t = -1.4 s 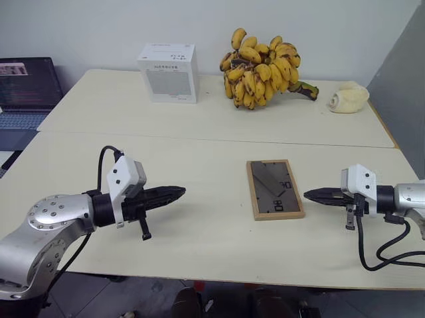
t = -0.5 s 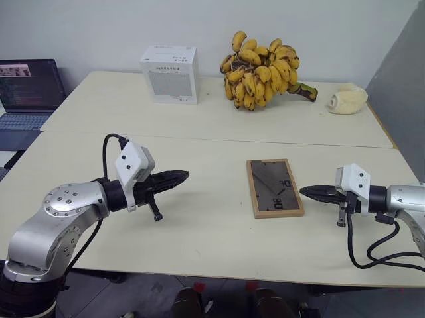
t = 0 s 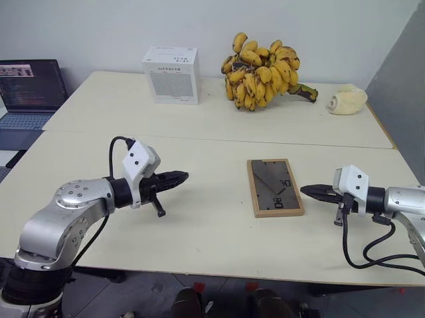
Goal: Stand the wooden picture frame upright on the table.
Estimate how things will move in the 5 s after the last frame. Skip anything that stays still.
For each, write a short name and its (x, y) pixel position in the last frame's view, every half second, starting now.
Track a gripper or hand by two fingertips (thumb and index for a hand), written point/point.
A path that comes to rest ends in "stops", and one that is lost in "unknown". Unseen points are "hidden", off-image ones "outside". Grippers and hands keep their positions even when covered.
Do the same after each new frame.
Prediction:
wooden picture frame: (276, 189) (276, 189) (276, 189) (276, 189) (267, 187) (252, 182) (250, 182) (254, 180) (251, 166) (238, 142) (250, 128)
left gripper: (189, 174)/(188, 176) (212, 178)/(210, 180) (236, 182)/(233, 184) (258, 192)/(250, 193) (262, 190)/(248, 197) (263, 187)/(250, 195) (260, 194)/(250, 197) (256, 195)/(249, 196) (249, 184)/(244, 185) (236, 166)/(233, 168) (244, 156)/(240, 158)
right gripper: (300, 189)/(301, 190) (303, 187)/(304, 187) (305, 185)/(306, 184) (306, 187)/(307, 183) (289, 193)/(292, 183) (270, 193)/(276, 181) (269, 191)/(273, 178) (271, 188)/(276, 175) (278, 183)/(285, 168) (280, 150)/(294, 131) (237, 118)/(257, 98)
human hand: outside outside outside outside (1, 134)/(5, 133) (2, 135)/(7, 133) (2, 135)/(6, 133) (9, 139)/(9, 144) (21, 136)/(31, 147) outside outside

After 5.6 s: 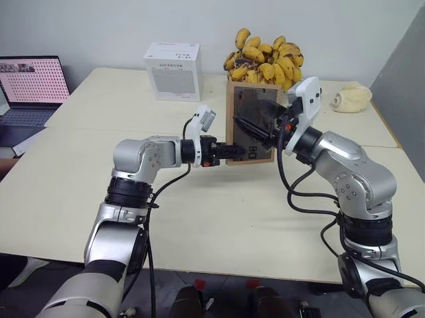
wooden picture frame: (253, 123) (253, 123) (253, 121) (245, 128) (239, 141) (240, 147) (240, 151) (239, 154) (239, 156) (232, 146) (220, 149)
left gripper: (246, 151)/(242, 153) (246, 148)/(242, 150) (246, 146)/(242, 148) (239, 153)/(235, 154) (233, 166)/(229, 167) (232, 173)/(227, 174) (228, 176)/(224, 175) (216, 169)/(211, 162) (205, 162)/(197, 150) (188, 174)/(175, 159) (172, 177)/(155, 163)
right gripper: (234, 117)/(258, 101) (243, 127)/(266, 109) (250, 130)/(273, 108) (276, 149)/(292, 121) (274, 149)/(281, 126) (261, 144)/(263, 127) (253, 139)/(252, 129) (252, 141)/(252, 133) (252, 143)/(252, 137) (241, 149)/(242, 142) (222, 173)/(225, 164)
human hand: outside (1, 121)/(3, 117) outside (4, 135)/(7, 136) (6, 138)/(11, 133) (4, 127)/(12, 130) outside outside outside outside outside

